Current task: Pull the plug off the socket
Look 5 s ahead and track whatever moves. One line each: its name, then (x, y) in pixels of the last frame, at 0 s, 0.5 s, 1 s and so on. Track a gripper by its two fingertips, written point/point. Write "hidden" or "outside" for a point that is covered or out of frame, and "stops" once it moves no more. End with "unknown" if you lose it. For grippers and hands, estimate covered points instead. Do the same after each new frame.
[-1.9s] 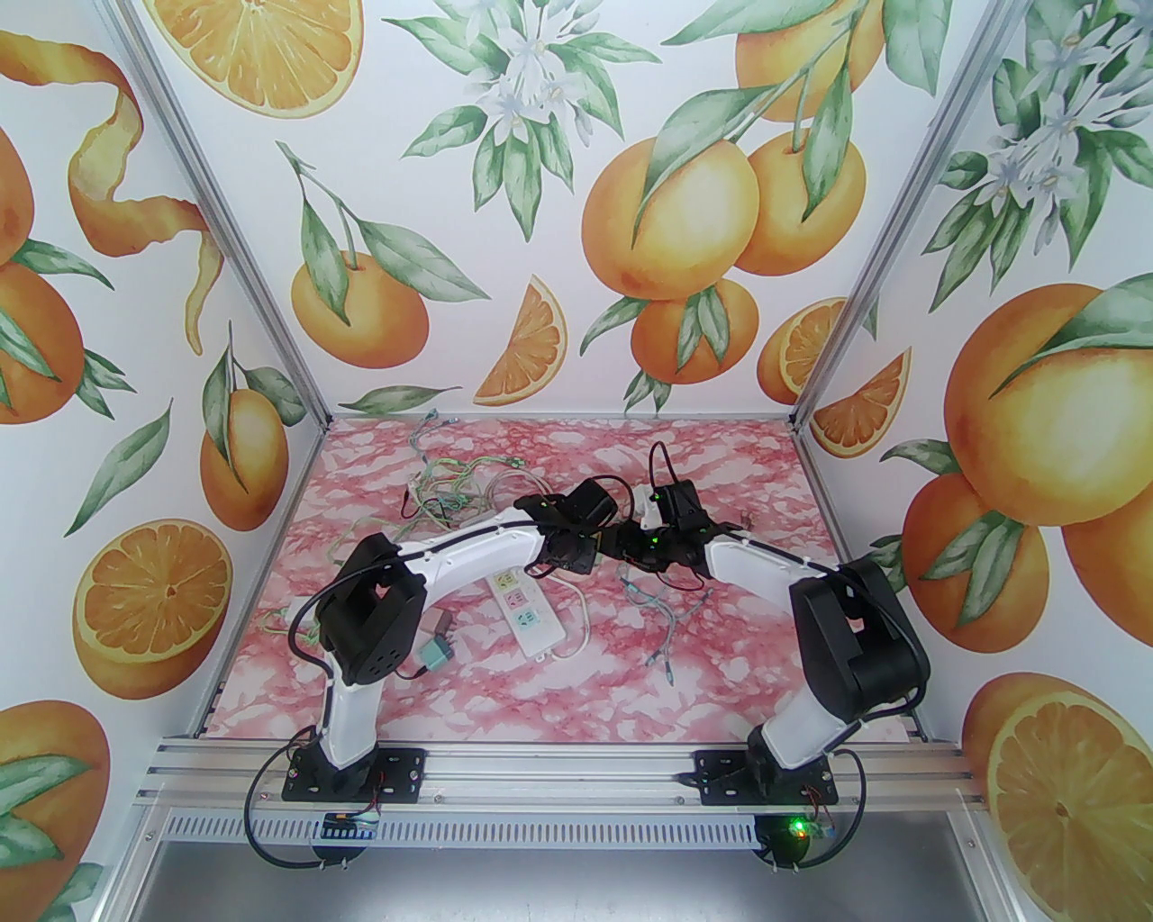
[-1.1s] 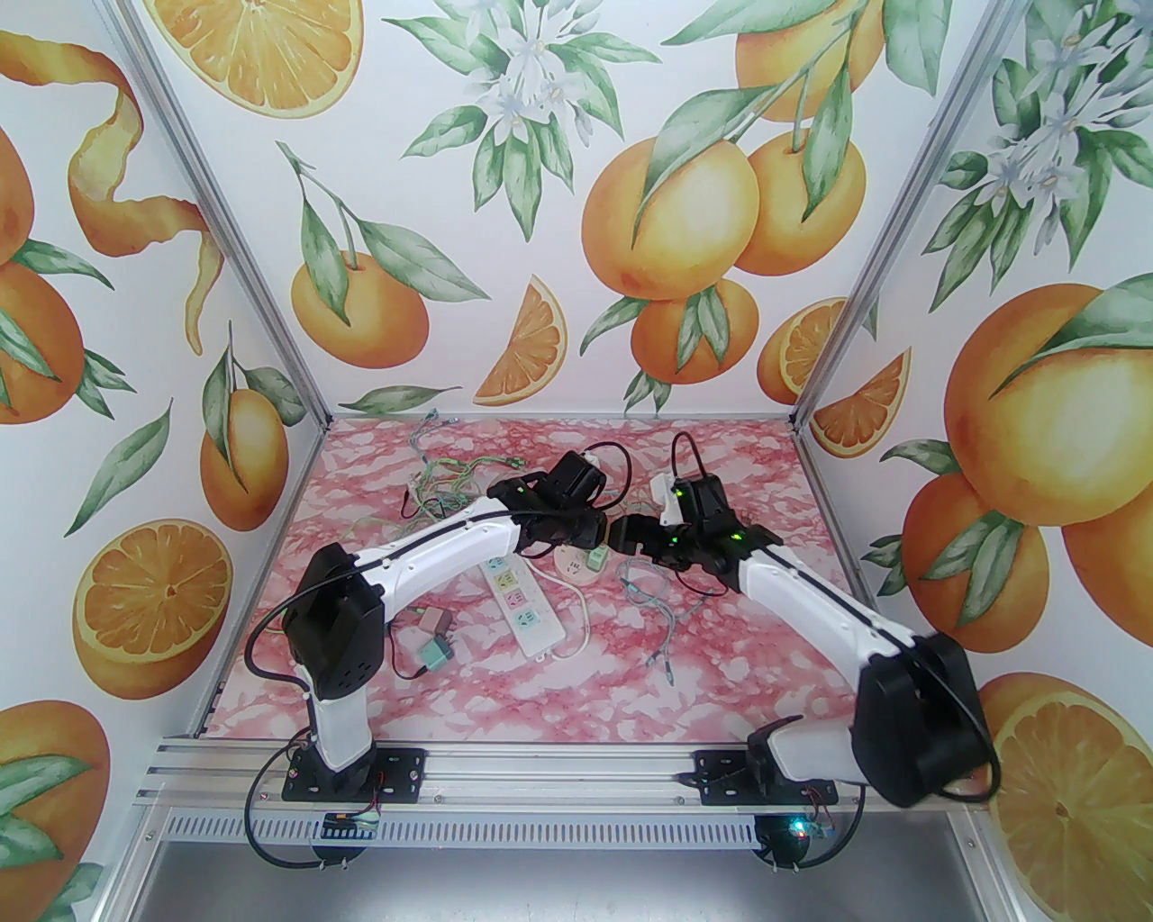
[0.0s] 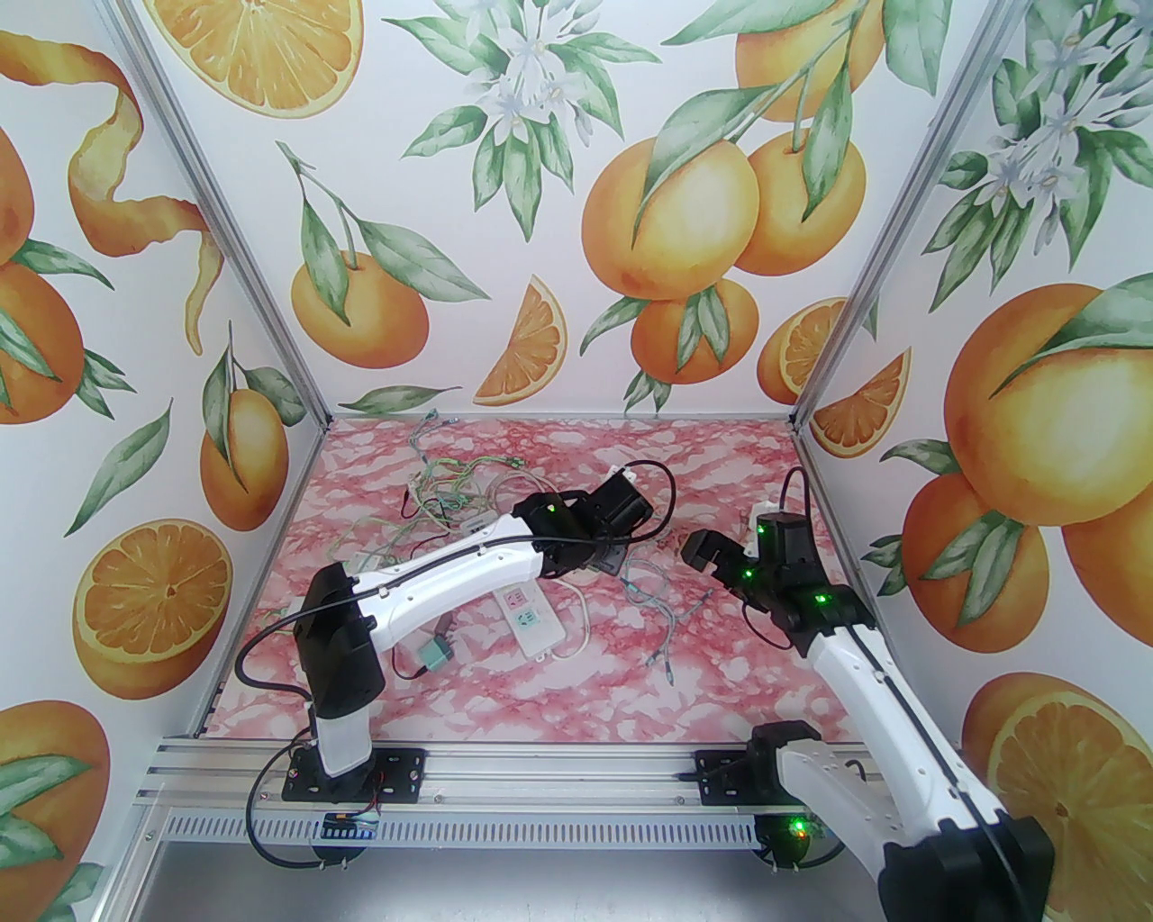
left gripper: (607, 574)/(622, 569) (610, 634)/(625, 627) (614, 661)/(629, 650) (614, 650)/(633, 640) (605, 617)/(626, 607) (572, 554)/(581, 536) (550, 537)/(554, 519) (546, 540)/(550, 522) (560, 548)/(565, 530) (574, 555)/(581, 539) (581, 556)/(588, 540)
right gripper: (683, 560)/(690, 537) (690, 562)/(699, 539) (694, 570)/(703, 547) (689, 576)/(697, 552) (673, 575)/(680, 550) (630, 564)/(634, 539) (582, 565)/(583, 541) (580, 560)/(578, 538) (590, 553)/(587, 532) (600, 547)/(596, 526) (605, 543)/(602, 523)

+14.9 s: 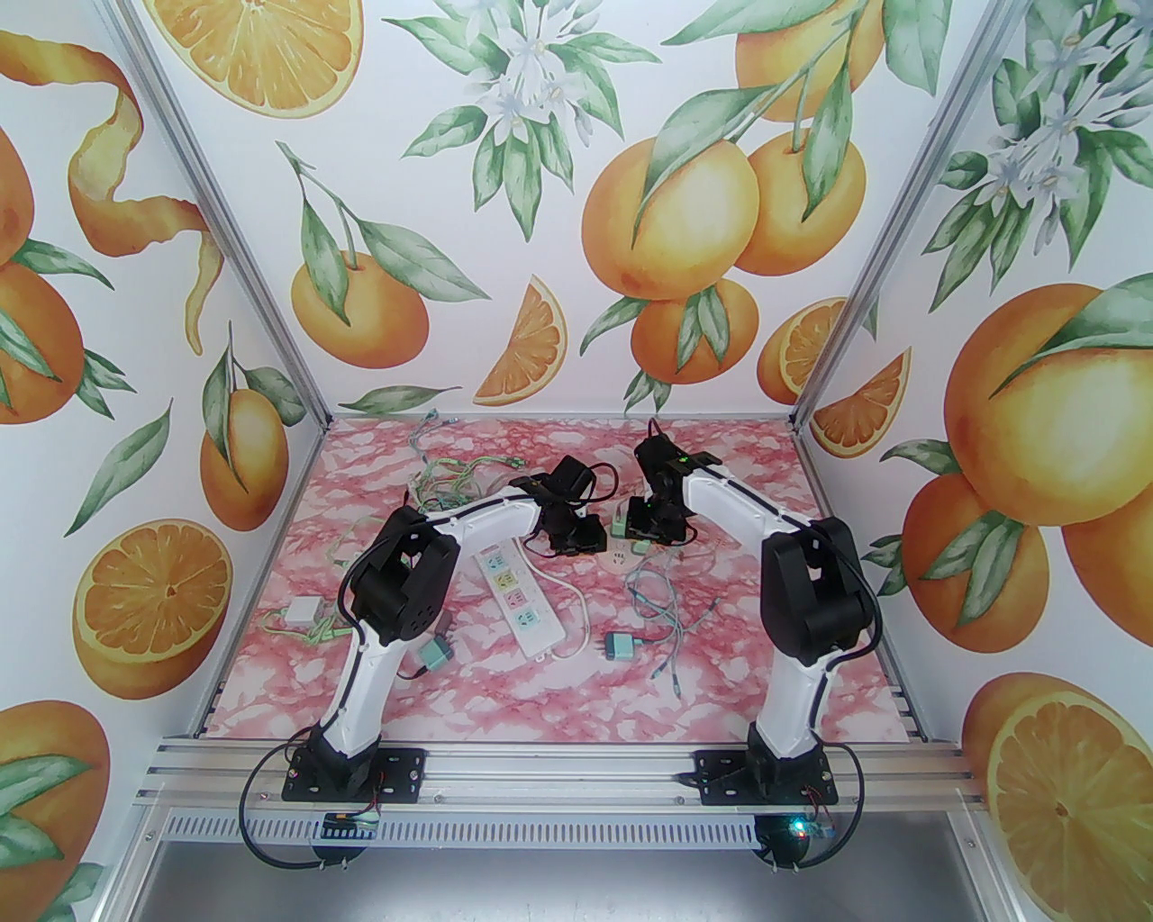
right gripper: (627, 535)/(629, 517) (614, 537)/(614, 519) (612, 537)/(612, 519) (607, 537)/(605, 519) (614, 538)/(615, 519) stops

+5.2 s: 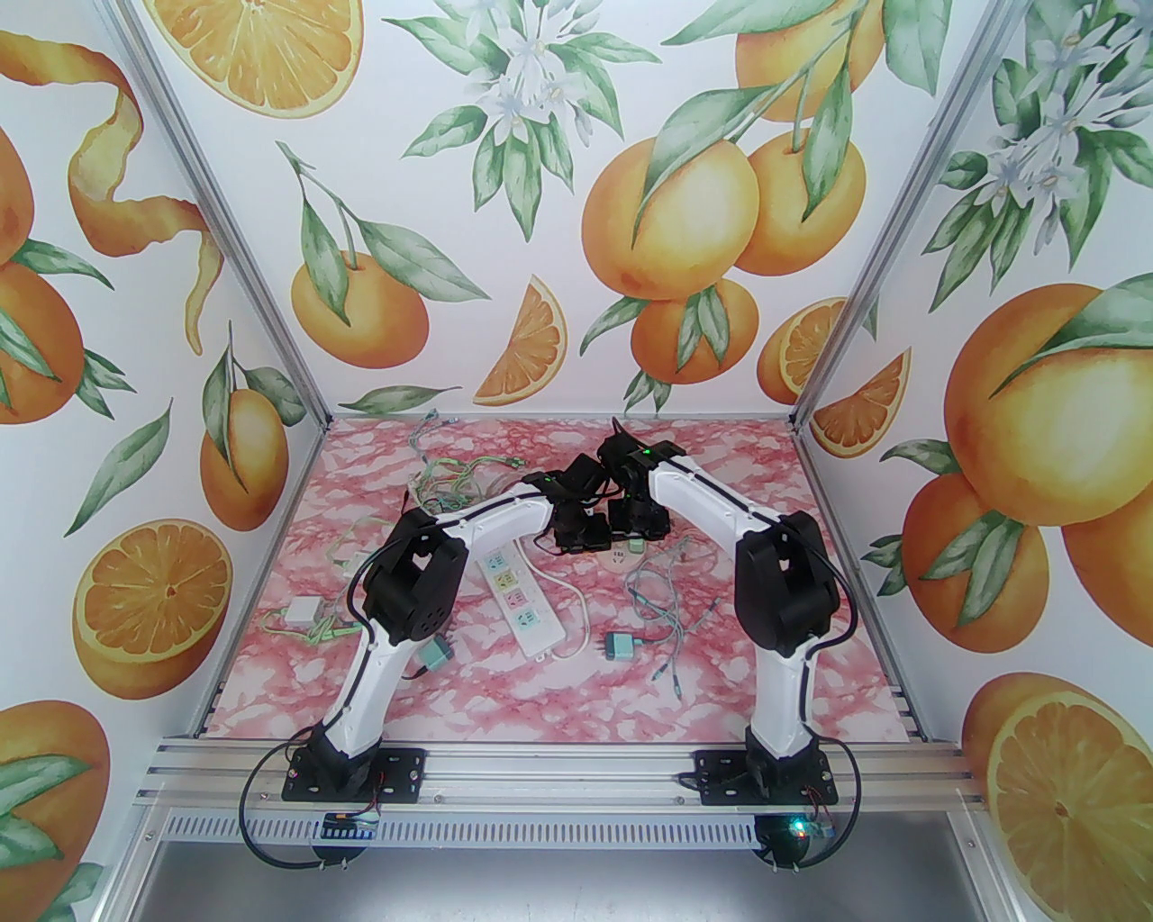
round pink socket: (618, 547) (620, 547) (616, 547) (611, 547) (598, 560) (595, 558) (591, 547) (589, 536) stops
light green plug: (636, 544) (638, 544) hidden (629, 546) hidden hidden hidden (607, 529) (607, 529) hidden hidden
green plug: hidden hidden hidden hidden (603, 540) (603, 538) hidden (591, 513) hidden hidden hidden
left gripper: (605, 549)/(611, 535) (605, 549)/(611, 535) (600, 551)/(607, 535) (577, 535)/(582, 517) (568, 528)/(571, 510) (565, 537)/(569, 520) stops
right gripper: (612, 535)/(611, 517) (614, 533)/(614, 513) (616, 555)/(611, 531) (605, 548)/(596, 528) (600, 580)/(589, 560) (605, 582)/(594, 562) (594, 574)/(584, 553) (601, 557)/(592, 535) (596, 534)/(587, 514) (591, 533)/(581, 514) (594, 546)/(584, 526)

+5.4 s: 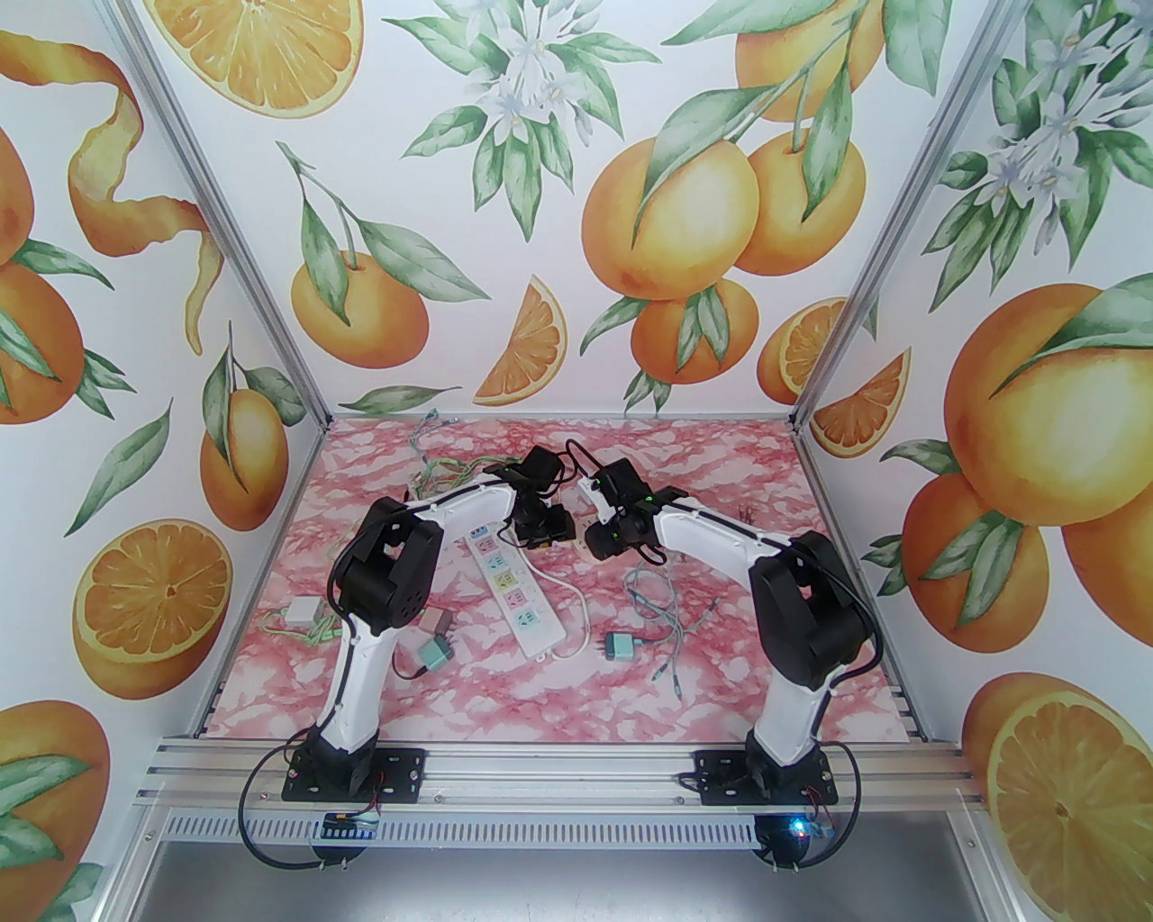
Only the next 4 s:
left gripper: (571, 538)/(575, 522) (579, 535)/(581, 519) (586, 532)/(588, 515) (589, 532)/(591, 515) stops

